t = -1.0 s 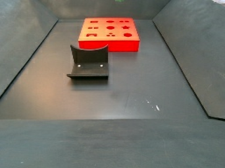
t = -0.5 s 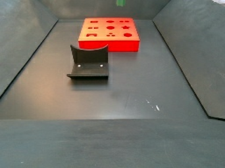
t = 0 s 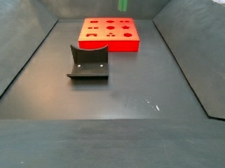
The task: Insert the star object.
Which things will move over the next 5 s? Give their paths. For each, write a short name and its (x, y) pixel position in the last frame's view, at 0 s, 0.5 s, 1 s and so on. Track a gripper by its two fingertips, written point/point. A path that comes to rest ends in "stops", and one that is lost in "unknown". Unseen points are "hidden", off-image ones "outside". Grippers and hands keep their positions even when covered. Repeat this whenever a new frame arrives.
green star peg: (123, 5) (125, 7) (127, 8) (124, 9) (126, 11) (126, 13) stops

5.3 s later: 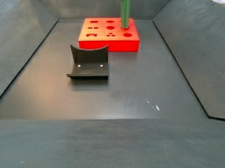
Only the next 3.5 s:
robot gripper: outside outside outside outside (121, 2)/(130, 1) (121, 9)/(131, 8) (123, 13)/(133, 11) (123, 13)/(133, 11)

